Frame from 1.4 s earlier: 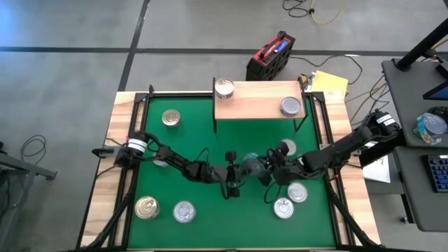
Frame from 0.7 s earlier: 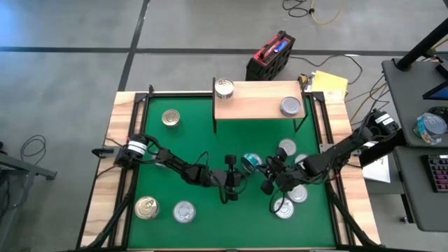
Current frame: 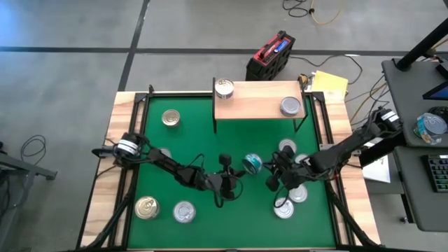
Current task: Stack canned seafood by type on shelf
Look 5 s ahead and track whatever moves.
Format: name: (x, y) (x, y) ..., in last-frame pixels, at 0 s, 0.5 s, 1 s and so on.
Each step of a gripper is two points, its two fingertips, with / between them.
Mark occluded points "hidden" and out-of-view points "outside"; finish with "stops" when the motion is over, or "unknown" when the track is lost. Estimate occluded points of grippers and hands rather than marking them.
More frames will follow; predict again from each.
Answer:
teal-labeled seafood can: (252, 164) (253, 164) (254, 165) (254, 165) (255, 165) (256, 164) (257, 164) (258, 168) (259, 171) (257, 176) (253, 177)
robot's left gripper: (245, 171)/(245, 171) (245, 174)/(245, 174) (247, 173)/(247, 173) (247, 173)/(247, 173) (246, 173)/(246, 173) (247, 173)/(247, 173) (227, 171)/(227, 171) (228, 170)/(228, 175) (234, 177)/(234, 182) (246, 174)/(247, 176) (246, 177)/(247, 177)
robot's right gripper: (263, 165)/(263, 165) (264, 169)/(267, 166) (258, 170)/(266, 161) (255, 169)/(262, 160) (255, 170)/(260, 163) (257, 167)/(260, 162) (261, 165)/(263, 161) (260, 173)/(260, 170) (264, 172)/(263, 170) (260, 179)/(258, 177) (255, 175)/(254, 174)

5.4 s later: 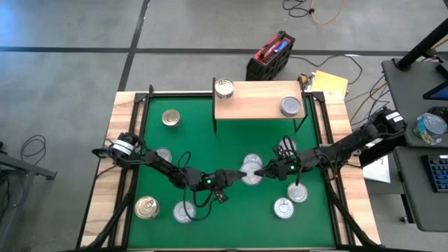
teal-labeled seafood can: (251, 173) (250, 167) (244, 160) (237, 168) (230, 174) (232, 173) (237, 162) (243, 152) (246, 135) (247, 115) (249, 107)
robot's left gripper: (246, 174)/(246, 174) (245, 168)/(245, 169) (239, 161)/(241, 164) (231, 165)/(233, 170) (225, 172)/(226, 179) (225, 171)/(227, 178) (227, 171)/(228, 179) (224, 162)/(227, 172) (222, 159)/(226, 169) (219, 159)/(223, 168) (218, 157)/(222, 166)
robot's right gripper: (254, 173)/(253, 173) (254, 172)/(253, 170) (254, 174)/(253, 171) (255, 178)/(253, 166) (252, 181)/(252, 167) (240, 184)/(240, 169) (237, 181)/(237, 173) (245, 170)/(245, 164) (249, 137)/(249, 131) (248, 116)/(248, 110) (250, 110)/(250, 104)

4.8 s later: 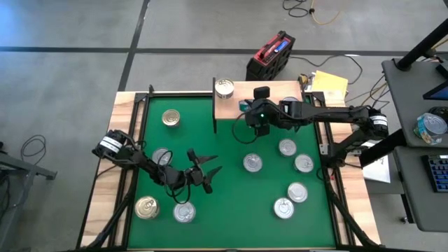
robot's right gripper: (250, 111)/(250, 105) (250, 111)/(250, 105) (250, 111)/(250, 105) (250, 112)/(250, 105) (250, 114)/(251, 104) (250, 116)/(252, 103) (253, 113)/(256, 99) (253, 113)/(256, 100) (249, 100)/(249, 100) stops

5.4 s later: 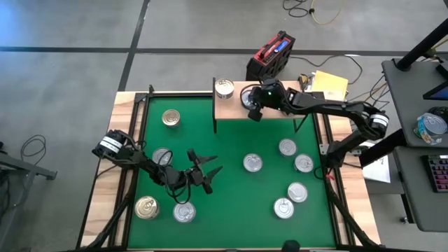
robot's right gripper: (248, 96)/(248, 96) (246, 93)/(246, 93) (245, 86)/(245, 86) (257, 93)/(257, 93) (257, 95)/(257, 95) (255, 98)/(255, 98) (248, 89)/(248, 89) (256, 93)/(256, 92) (257, 103)/(257, 103) (248, 95)/(248, 95) (251, 92)/(251, 92)

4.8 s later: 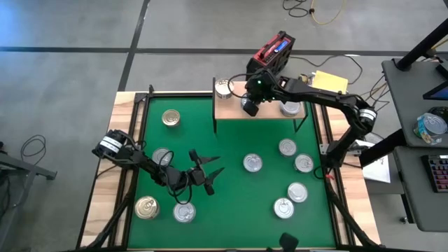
teal-labeled seafood can: (250, 102) (258, 99) (258, 98) (258, 97) (253, 94) (250, 92) stops
robot's right gripper: (247, 95)/(247, 95) (258, 91)/(258, 91) (261, 97)/(261, 97) (262, 100)/(262, 100) (257, 99)/(257, 99) (252, 96)/(252, 96) (250, 94)/(250, 94) (249, 95)/(249, 95) (247, 94)/(247, 94) (249, 92)/(249, 91) (254, 100)/(254, 100)

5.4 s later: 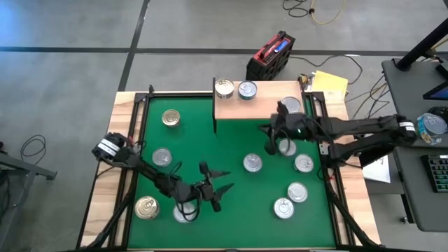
silver pull-tab can: (184, 211) (184, 211) (184, 211) (184, 211) (184, 211) (185, 211) (189, 209) (192, 207) (192, 207) (194, 202) (197, 196)
robot's left gripper: (230, 174)/(234, 184) (233, 181)/(235, 191) (212, 177)/(214, 188) (197, 191)/(199, 202) (182, 208)/(185, 219) (181, 212)/(181, 212) (184, 207)/(184, 207) (193, 196)/(193, 196) (186, 211)/(186, 211) (191, 205)/(191, 205) (193, 200)/(193, 200)
robot's right gripper: (256, 127)/(256, 127) (256, 153)/(256, 153) (258, 164)/(258, 164) (259, 165)/(259, 165) (259, 168)/(259, 167) (253, 172)/(253, 172) (242, 184)/(242, 184) (234, 182)/(234, 182) (225, 187)/(225, 187) (218, 193)/(218, 193) (217, 193)/(217, 189)

